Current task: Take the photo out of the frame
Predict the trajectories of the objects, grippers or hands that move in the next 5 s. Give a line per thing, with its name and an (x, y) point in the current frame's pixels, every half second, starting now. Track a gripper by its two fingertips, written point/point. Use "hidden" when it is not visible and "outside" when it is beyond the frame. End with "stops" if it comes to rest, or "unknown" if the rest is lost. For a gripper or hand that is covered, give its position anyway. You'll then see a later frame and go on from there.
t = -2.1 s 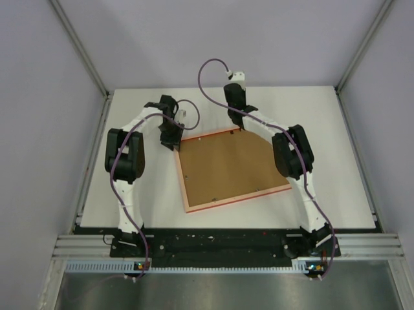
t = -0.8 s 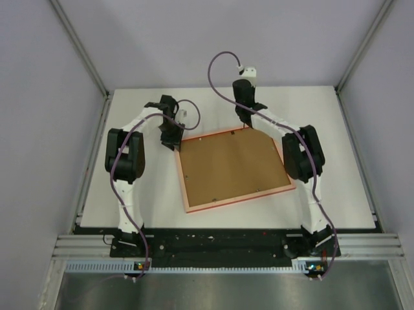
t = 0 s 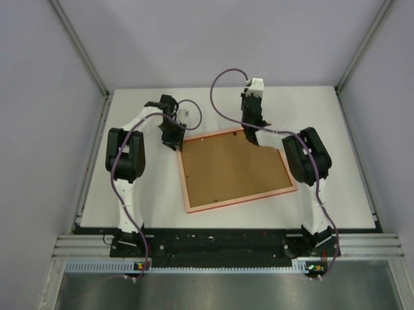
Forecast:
thin black screwdriver: hidden hidden hidden hidden hidden hidden hidden hidden hidden (222, 113) (215, 118)
robot's right gripper: (250, 94)/(253, 94) (246, 95)/(249, 96) (248, 97)/(251, 97) (249, 94)/(252, 94) (248, 98)/(251, 98) (249, 97)/(252, 97) (245, 98)/(248, 99) (242, 100)/(245, 100) (237, 101)/(240, 101) (223, 98)/(226, 99) (209, 98)/(212, 98)

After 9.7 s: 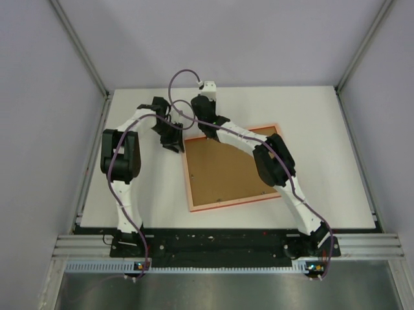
robot's right gripper: (205, 105)/(208, 105) (205, 105)/(208, 105) (206, 105)/(209, 105) (205, 106)/(208, 106) (203, 109)/(206, 108) (203, 104)/(206, 104) (203, 104)/(206, 104) (203, 103)/(206, 103) (202, 104)/(205, 104) (199, 105)/(202, 105) (195, 107)/(197, 106)

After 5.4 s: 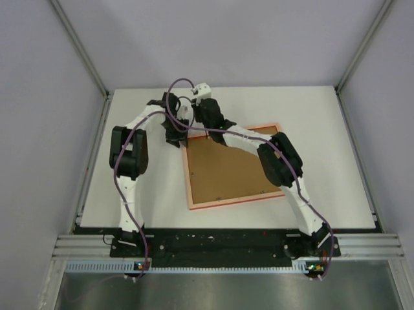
robot's right gripper: (195, 108)/(197, 107) (196, 108)/(198, 107) (194, 106)/(197, 105) (194, 106)/(197, 105) (194, 106)/(197, 105) (195, 105)/(198, 104) (194, 105)/(197, 104) (194, 105)/(197, 104) (196, 103)/(199, 102) (205, 100)/(208, 100) (207, 100)/(210, 100)

